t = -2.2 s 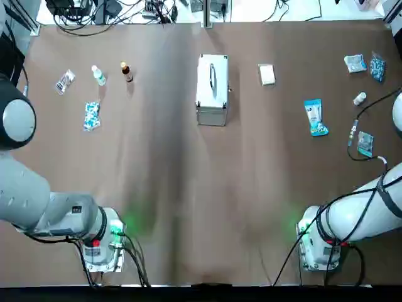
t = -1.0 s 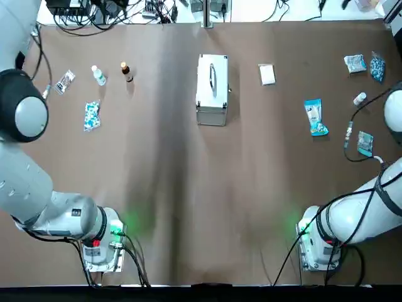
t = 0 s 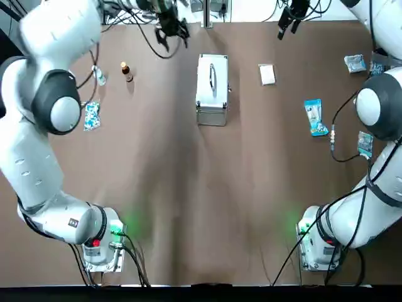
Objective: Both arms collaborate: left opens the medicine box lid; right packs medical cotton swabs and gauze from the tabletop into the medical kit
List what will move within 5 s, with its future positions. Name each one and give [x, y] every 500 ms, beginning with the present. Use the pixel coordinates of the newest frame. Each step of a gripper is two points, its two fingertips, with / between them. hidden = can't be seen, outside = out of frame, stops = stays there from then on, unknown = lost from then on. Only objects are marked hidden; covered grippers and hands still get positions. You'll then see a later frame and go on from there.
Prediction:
silver medicine box lid with handle: [212, 82] [212, 82] [212, 82] [212, 82] [212, 82] [211, 80] [210, 78] [205, 73] [197, 70] [192, 70] [188, 70]
left gripper: [168, 52]/[187, 48] [195, 69]/[214, 61] [202, 71]/[214, 66] [207, 72]/[212, 70] [208, 72]/[212, 71] [207, 71]/[211, 70] [205, 69]/[209, 68] [198, 65]/[202, 63] [188, 64]/[192, 62] [177, 60]/[186, 58] [155, 43]/[173, 39]
right gripper: [280, 40]/[293, 33] [262, 53]/[267, 43] [254, 70]/[253, 57] [246, 86]/[241, 71] [237, 99]/[232, 84] [232, 98]/[228, 83] [229, 99]/[227, 84] [228, 97]/[227, 85] [228, 94]/[228, 86] stops

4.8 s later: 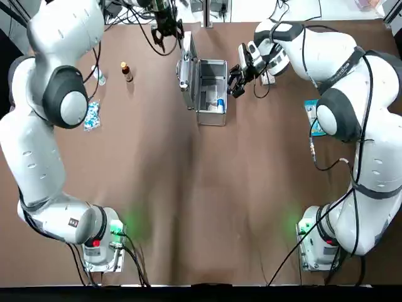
left gripper: [164, 52]/[181, 48] [140, 28]/[160, 25] outside outside outside outside outside outside outside outside outside
right gripper: [228, 93]/[228, 86] [228, 93]/[228, 86] [244, 74]/[244, 65] [262, 53]/[261, 42] [278, 34]/[277, 22] [289, 27]/[288, 20] [297, 26]/[307, 24] [304, 49]/[321, 51] [309, 83]/[323, 84] [313, 104]/[323, 104] [315, 110]/[323, 111]

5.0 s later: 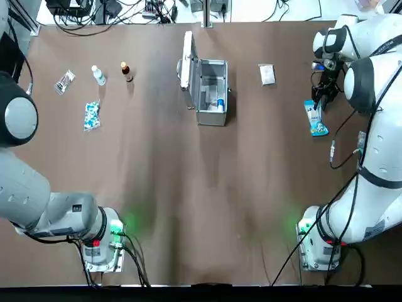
blue and white cotton swab packet: [315, 117] [315, 117] [315, 117] [315, 118] [314, 117] [311, 115] [291, 96] [269, 81] [241, 83] [214, 85] [212, 95]
right gripper: [315, 110]/[323, 111] [315, 113]/[323, 114] [315, 114]/[322, 115] [316, 115]/[321, 116] [316, 115]/[320, 116] [314, 112]/[317, 113] [294, 92]/[297, 93] [273, 77]/[275, 78] [245, 79]/[247, 79] [218, 80]/[222, 81] [220, 70]/[233, 76]

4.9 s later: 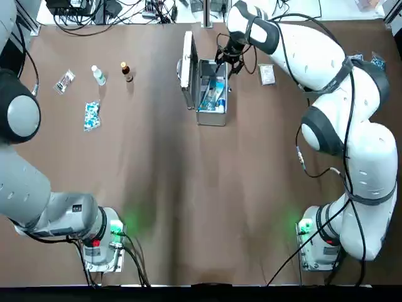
white gauze packet: [267, 74] [267, 74] [267, 74] [267, 74] [267, 74] [266, 74] [266, 73] [245, 63] [227, 66] [218, 82] [211, 100]
right gripper: [215, 73]/[228, 79] [253, 52]/[265, 56] [268, 59]/[282, 59] [264, 73]/[279, 70] [263, 76]/[277, 74] [263, 78]/[274, 75] [263, 77]/[272, 74] [242, 65]/[252, 63] [223, 67]/[233, 66] [224, 65]/[236, 66] [228, 61]/[243, 66]

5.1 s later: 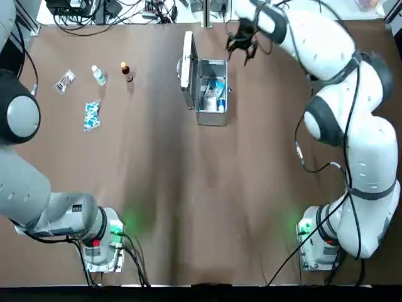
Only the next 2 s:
right gripper: [228, 61]/[244, 66] [281, 29]/[298, 32] [315, 13]/[335, 18] [325, 5]/[347, 10] [329, 0]/[351, 4]

